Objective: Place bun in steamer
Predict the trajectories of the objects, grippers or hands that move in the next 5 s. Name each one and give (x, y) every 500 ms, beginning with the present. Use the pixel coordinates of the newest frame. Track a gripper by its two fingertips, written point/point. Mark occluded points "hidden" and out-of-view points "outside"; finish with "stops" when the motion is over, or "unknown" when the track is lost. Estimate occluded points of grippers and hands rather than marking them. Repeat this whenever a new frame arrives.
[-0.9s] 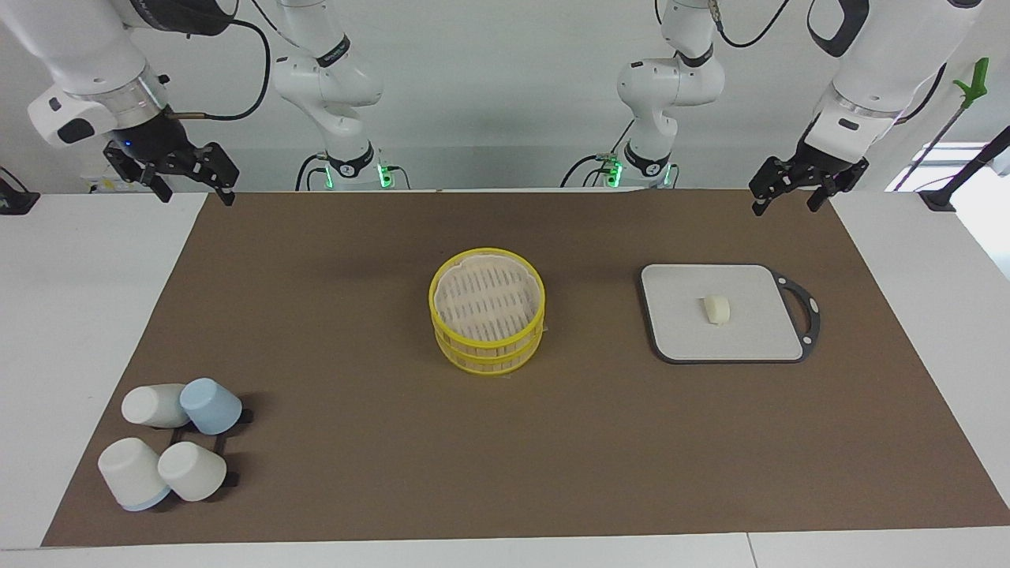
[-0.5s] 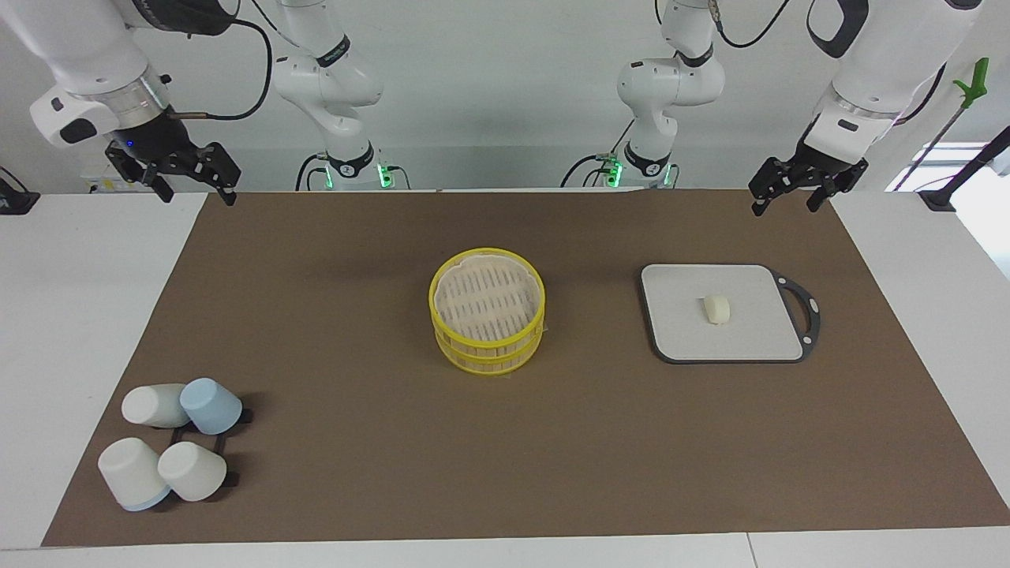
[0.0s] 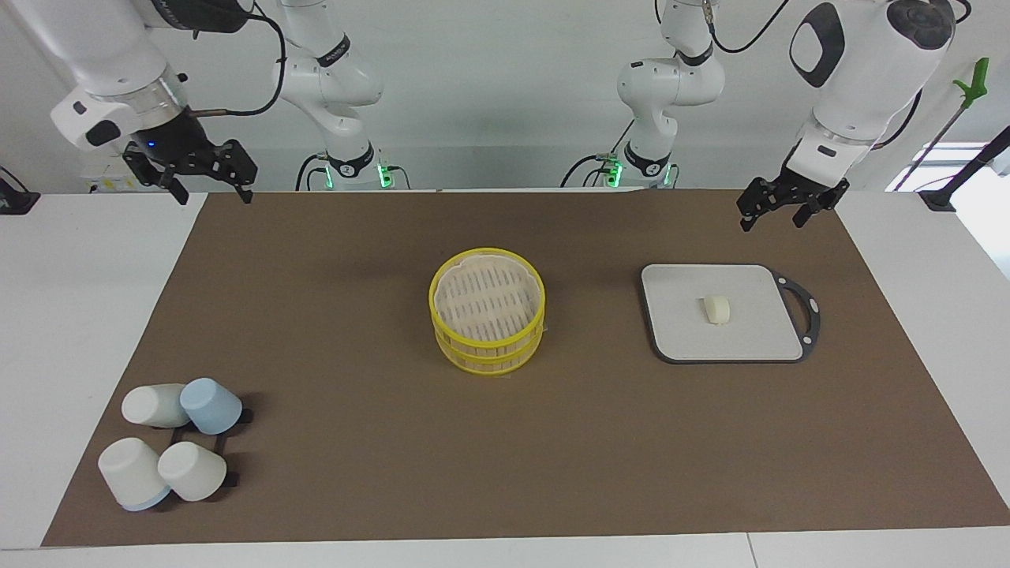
white bun: (716, 309) (716, 309) (716, 309) (716, 309) (716, 310) (724, 309) (735, 290) (697, 276) (630, 272) (511, 288) (499, 303)
yellow-rimmed steamer lid: (488, 298) (488, 298) (488, 298) (488, 298) (488, 298) (488, 298) (484, 297) (425, 306) (335, 322) (273, 338) (278, 336)
robot's left gripper: (745, 232)/(793, 227) (738, 262)/(781, 258) (709, 293)/(749, 290) (699, 309)/(739, 306) (706, 312)/(723, 311) (713, 310)/(730, 309) (724, 290)/(742, 288) (713, 278)/(732, 275) (594, 274)/(612, 268) (498, 294)/(516, 289) (486, 311)/(508, 305)
robot's right gripper: (204, 204)/(264, 201) (381, 226)/(437, 224) (502, 280)/(551, 279) (520, 295)/(565, 291) (522, 297)/(558, 293) (524, 296)/(547, 293) (536, 294)/(541, 293) (504, 293)/(508, 293) (377, 309)/(382, 308) (342, 316)/(347, 314) (345, 314)/(350, 313)

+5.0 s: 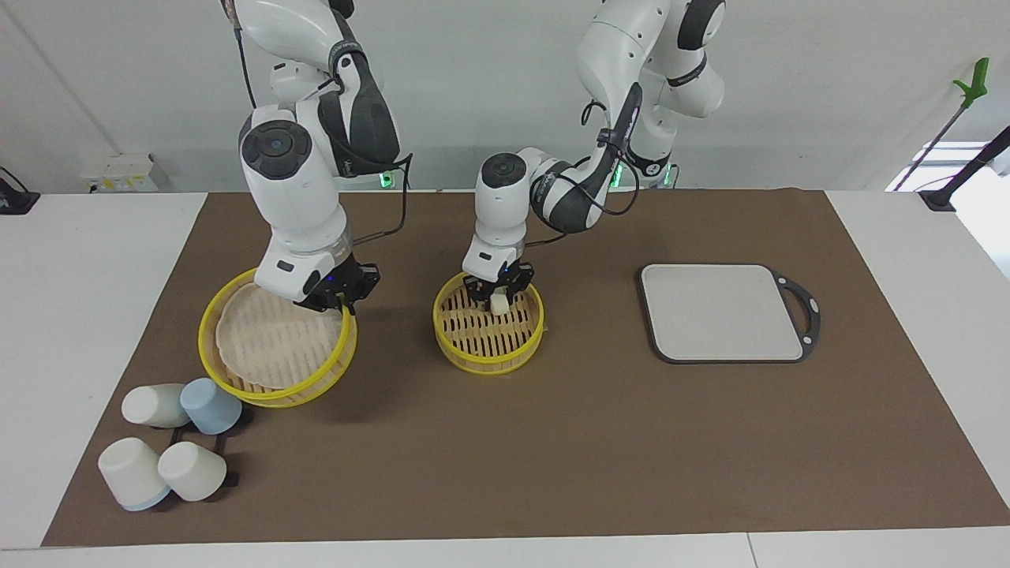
yellow-rimmed steamer lid: (278, 336) (284, 336) (400, 315) (470, 303) (484, 301) stops
robot's left gripper: (487, 311)/(508, 305) (502, 302)/(541, 288) (648, 259)/(692, 243) (731, 235)/(778, 224) (734, 222)/(781, 213) (743, 218)/(792, 213) (744, 218)/(793, 214) stops
robot's right gripper: (345, 314)/(350, 313) (350, 314)/(355, 312) (453, 295)/(458, 294) (524, 301)/(528, 301) (535, 298)/(539, 297) (539, 296)/(543, 295) (537, 297)/(550, 294) (494, 295)/(542, 292) (358, 269)/(412, 269) (251, 209)/(310, 205) (242, 210)/(301, 207)

